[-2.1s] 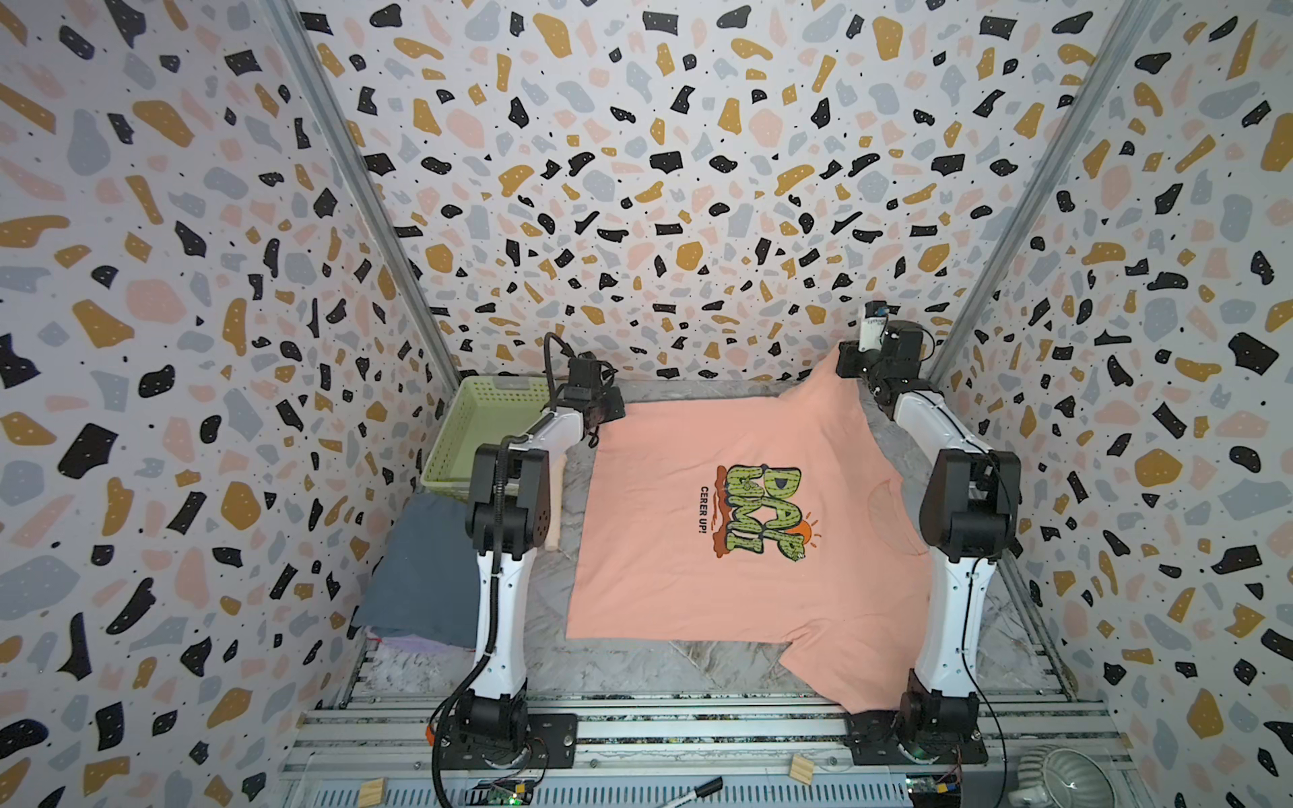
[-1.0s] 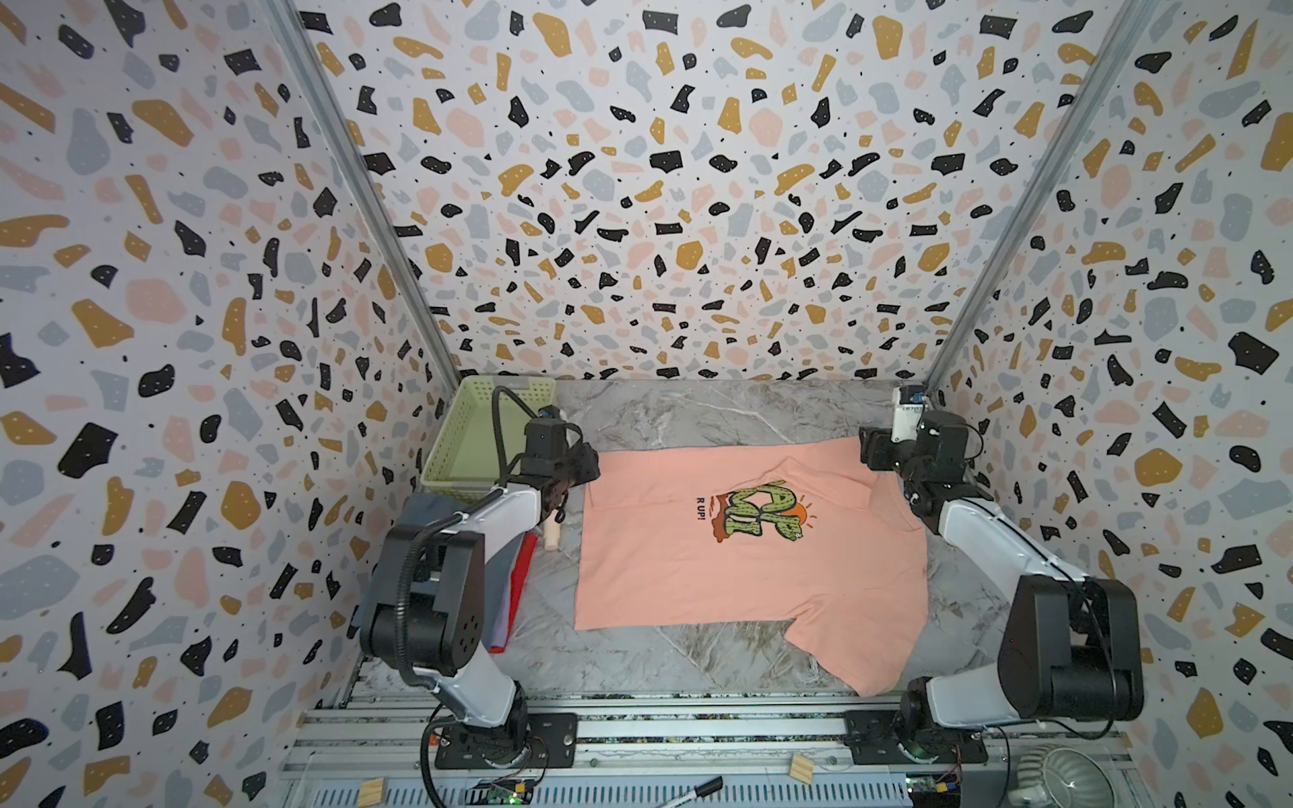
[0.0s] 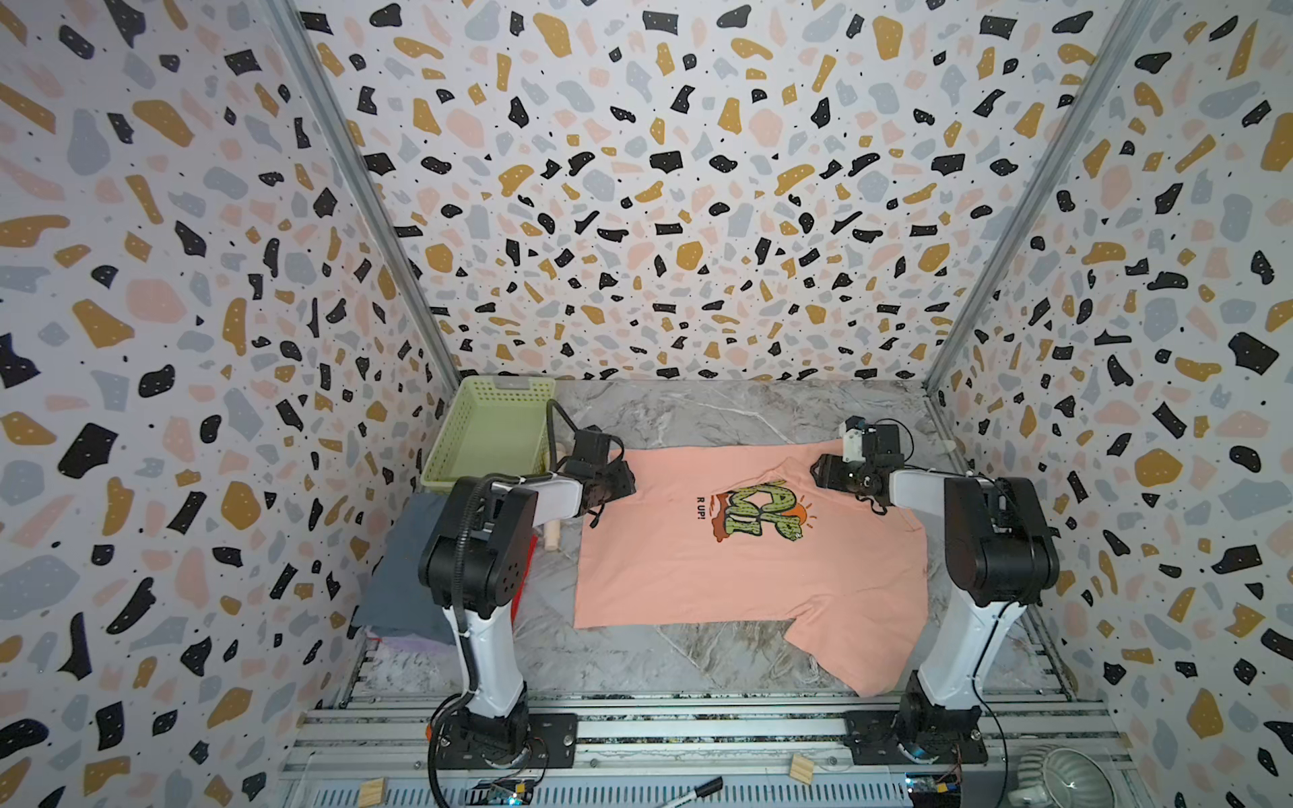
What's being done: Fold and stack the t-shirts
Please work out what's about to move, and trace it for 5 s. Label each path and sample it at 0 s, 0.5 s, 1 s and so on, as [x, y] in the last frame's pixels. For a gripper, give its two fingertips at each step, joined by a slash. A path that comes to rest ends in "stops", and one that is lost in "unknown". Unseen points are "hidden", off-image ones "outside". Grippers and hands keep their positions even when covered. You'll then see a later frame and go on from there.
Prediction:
robot's left gripper: [615, 485]/[634, 478] [616, 461]/[634, 454] stops
robot's right gripper: [810, 468]/[833, 473] [806, 432]/[828, 436] [778, 441]/[797, 443] [783, 452]/[784, 452] [773, 458]/[783, 458] [819, 449]/[839, 453] [840, 471]/[857, 476] [848, 478]/[848, 478] [844, 491]/[848, 491] [835, 472]/[855, 477] [823, 451]/[840, 457]

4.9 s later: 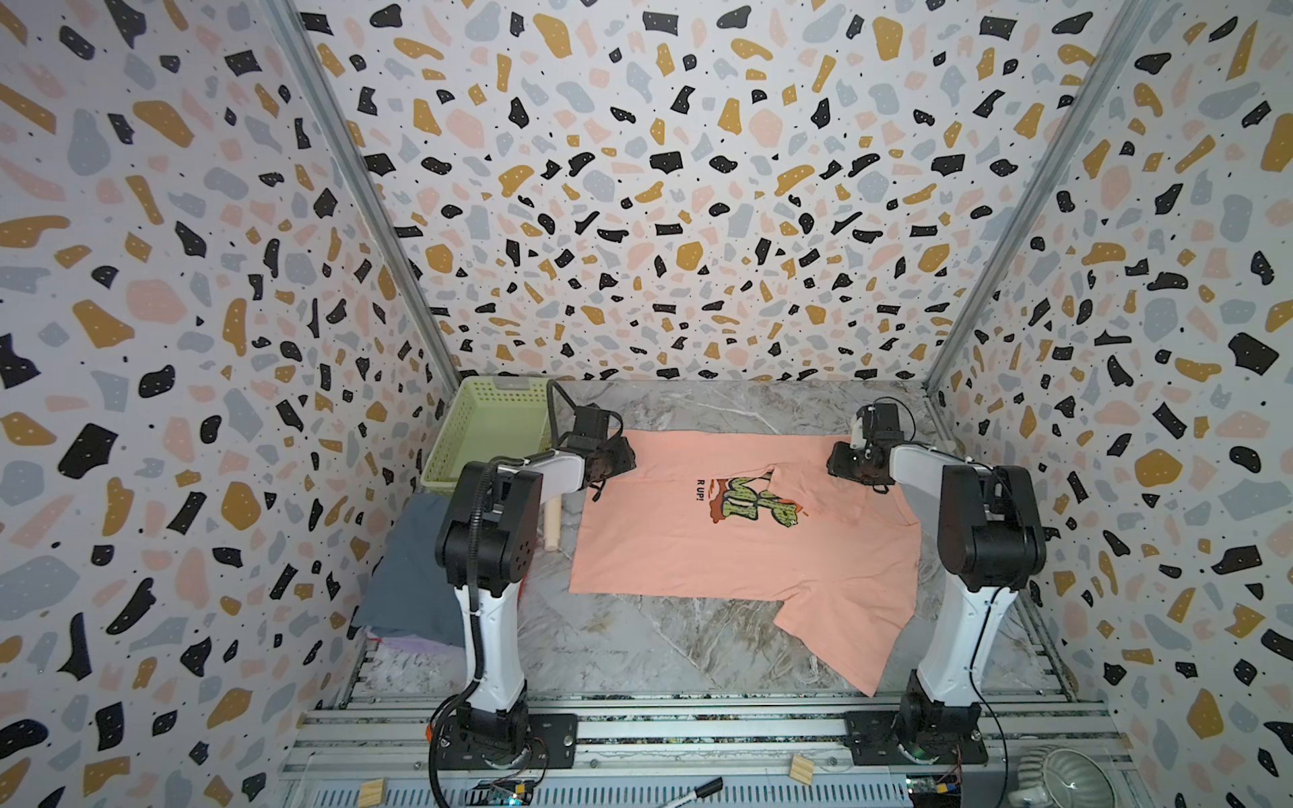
peach t-shirt with green print: [756, 531] [754, 486] [754, 483] [754, 483] [754, 483] [754, 483] [753, 482] [748, 478] [743, 474] [740, 468] [741, 461]
robot's left gripper: [615, 461]/[635, 454] [612, 432]/[629, 424] [590, 434]/[613, 426] [571, 549]/[598, 541] [577, 552]/[600, 544] [599, 542]/[599, 542] [605, 533]/[605, 533] [601, 525]/[601, 525] [590, 547]/[590, 547] [604, 488]/[604, 488] [598, 452]/[598, 452]
robot's right gripper: [825, 462]/[843, 468] [816, 414]/[832, 419] [836, 421]/[860, 429] [853, 519]/[885, 531] [854, 548]/[888, 566] [849, 588]/[881, 607] [852, 611]/[873, 627] [861, 595]/[861, 595] [884, 555]/[884, 555] [876, 438]/[876, 438] [852, 391]/[852, 391]

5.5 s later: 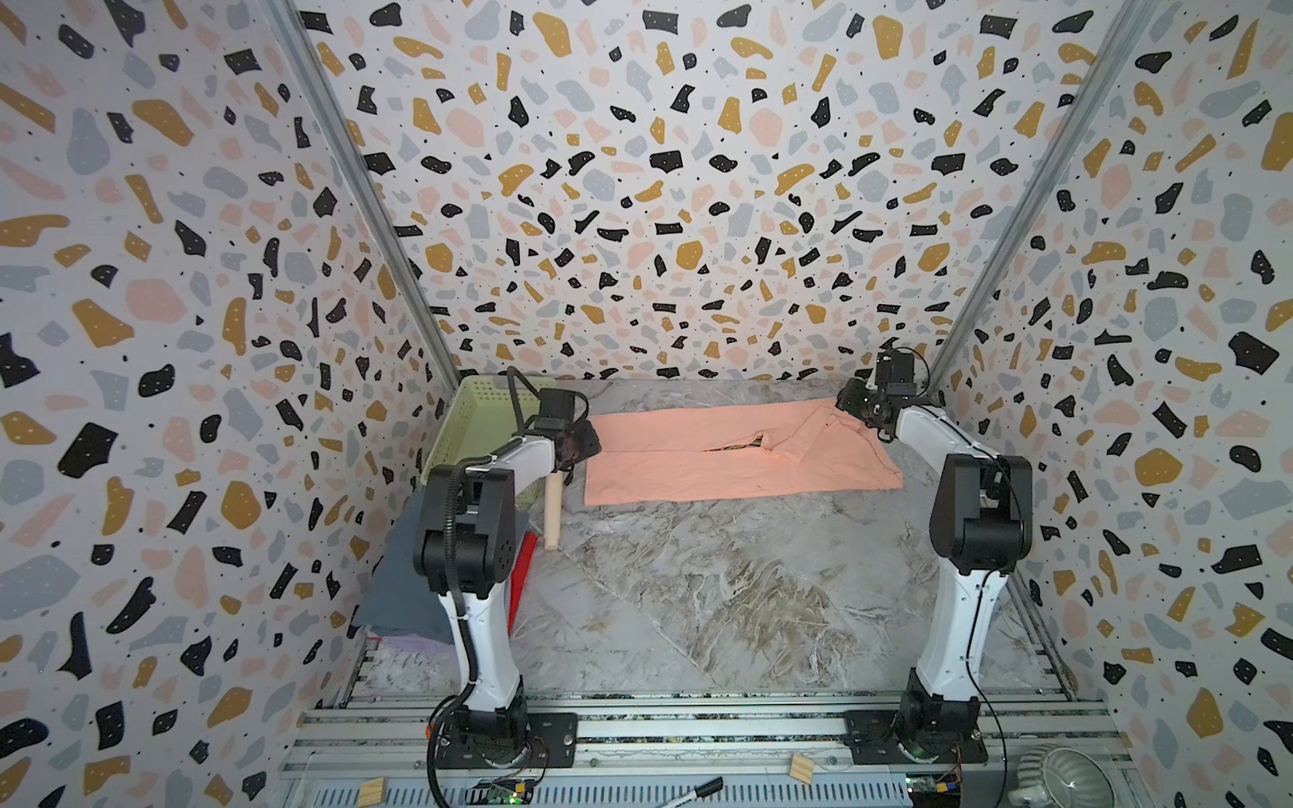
peach t-shirt with green print: [741, 452] [741, 452] [741, 452] [728, 495] [719, 521] [722, 520] stops
robot's left gripper: [580, 449]/[597, 441] [616, 447]/[635, 441] [622, 466]/[641, 461] [706, 582]/[727, 589] [714, 574]/[737, 581] [665, 569]/[690, 575] [691, 585]/[715, 594] [684, 586]/[712, 594] [656, 644]/[680, 647] [669, 642]/[683, 642] [681, 659]/[681, 659]
robot's right gripper: [838, 393]/[857, 404] [809, 409]/[828, 418] [790, 424]/[807, 433] [748, 407]/[762, 414] [710, 415]/[720, 419] [722, 424]/[738, 428] [699, 429]/[715, 430] [740, 436]/[762, 437] [787, 577]/[813, 582] [787, 639]/[799, 642] [794, 643]/[795, 643]

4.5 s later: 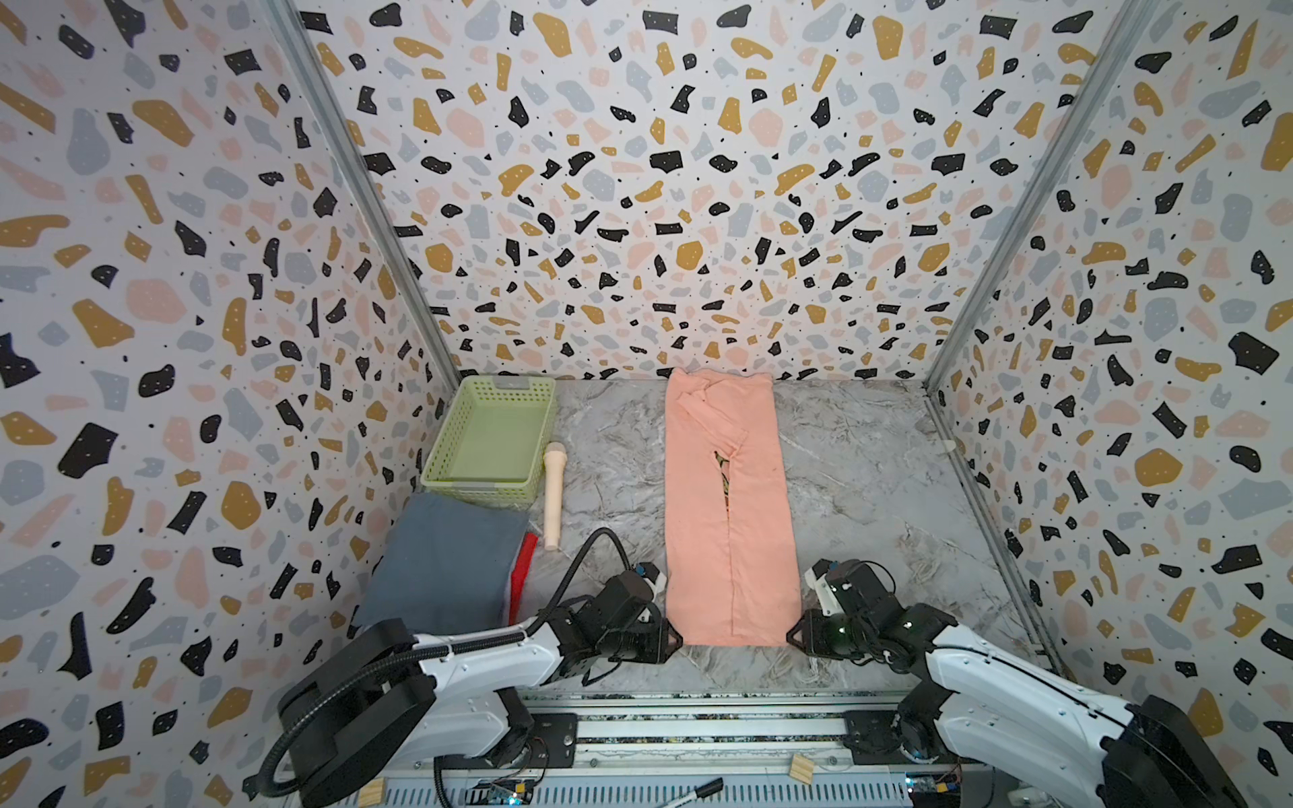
peach t-shirt with green print: [727, 515] [729, 525] [725, 489] [723, 469] [723, 467] [723, 467] [723, 467] [722, 501] [721, 511] [721, 495] [720, 486]
robot's left gripper: [670, 642]/[682, 642] [681, 657]/[681, 657] [676, 548]/[676, 548] [675, 480]/[675, 480] [656, 460]/[677, 459] [648, 541]/[672, 538] [668, 544]/[680, 540] [675, 570]/[675, 570] [681, 581]/[681, 581] [675, 484]/[675, 484] [671, 449]/[680, 446]
robot's right gripper: [788, 640]/[796, 642] [793, 640]/[794, 640] [776, 540]/[777, 540] [773, 476]/[773, 476] [772, 454]/[793, 460] [785, 543]/[805, 552] [771, 539]/[782, 545] [781, 558]/[781, 558] [784, 578]/[784, 578] [766, 471]/[766, 471] [748, 445]/[754, 447]

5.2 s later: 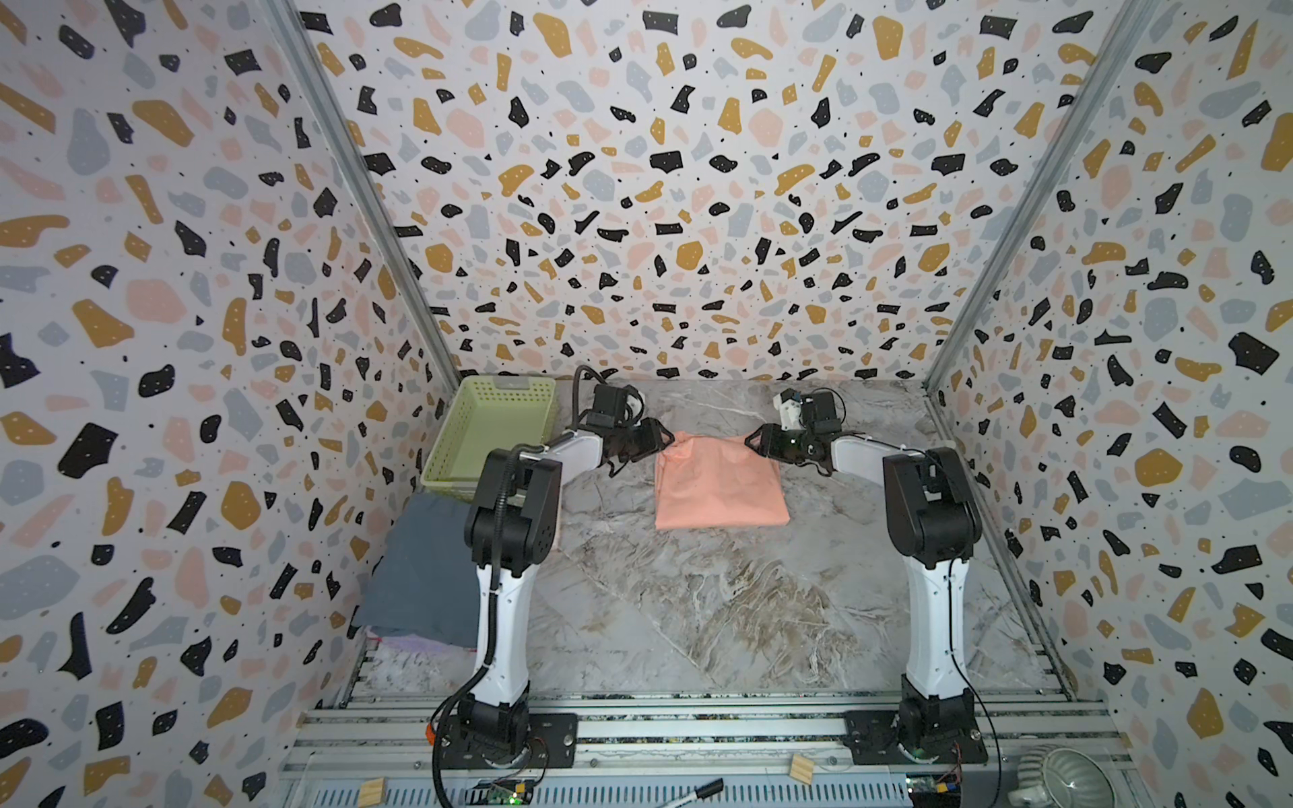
robot's left gripper: [659, 444]/[673, 437] [668, 436]/[686, 431] [693, 463]/[710, 458] [650, 445]/[666, 437] [658, 469]/[678, 464] [668, 513]/[684, 508] [683, 490]/[683, 490] [693, 484]/[693, 484] [648, 502]/[679, 482] [666, 508]/[688, 479] [685, 508]/[697, 479]
robot's right gripper: [746, 440]/[760, 445] [757, 427]/[772, 432] [733, 457]/[746, 461] [754, 443]/[768, 448] [749, 444]/[774, 444] [719, 523]/[754, 494] [705, 518]/[737, 484] [689, 510]/[717, 477] [699, 503]/[699, 502] [706, 497]/[706, 497] [704, 512]/[704, 512]

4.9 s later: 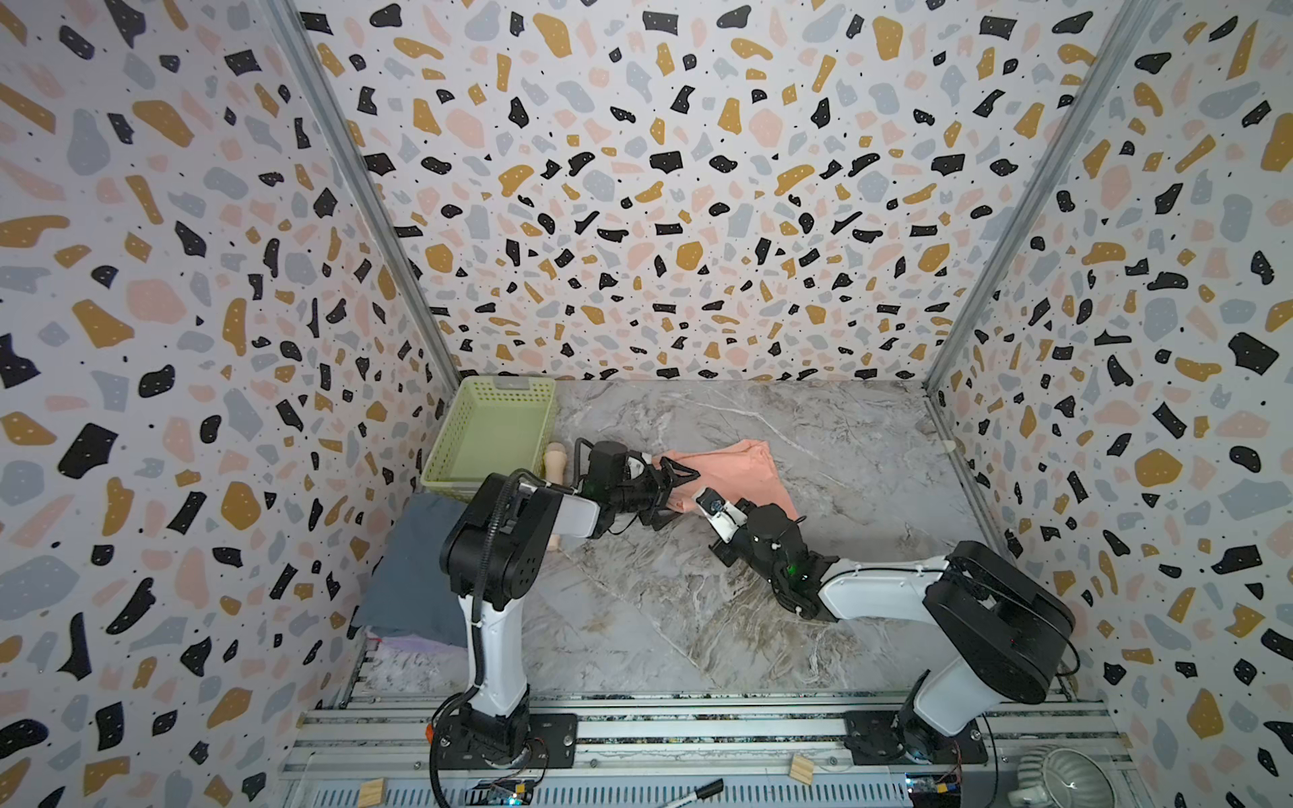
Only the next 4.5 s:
peach t-shirt with green print: [729, 481] [723, 493] [691, 525] [606, 523] [556, 514] [515, 509] [490, 532] [470, 552] [487, 566] [496, 574]
robot's left gripper: [684, 507]/[698, 475] [686, 507]/[688, 503] [654, 513]/[655, 513] [579, 502]/[581, 502] [536, 496]/[538, 497] [509, 473]/[513, 474] [480, 501]/[481, 501] [456, 522]/[457, 521] [483, 537]/[484, 537] [464, 527]/[468, 526]
robot's right gripper: [704, 509]/[704, 509] [695, 528]/[700, 522] [724, 512]/[750, 491] [779, 486]/[809, 475] [778, 483]/[807, 474] [776, 480]/[806, 471] [772, 481]/[801, 473] [767, 482]/[794, 475] stops

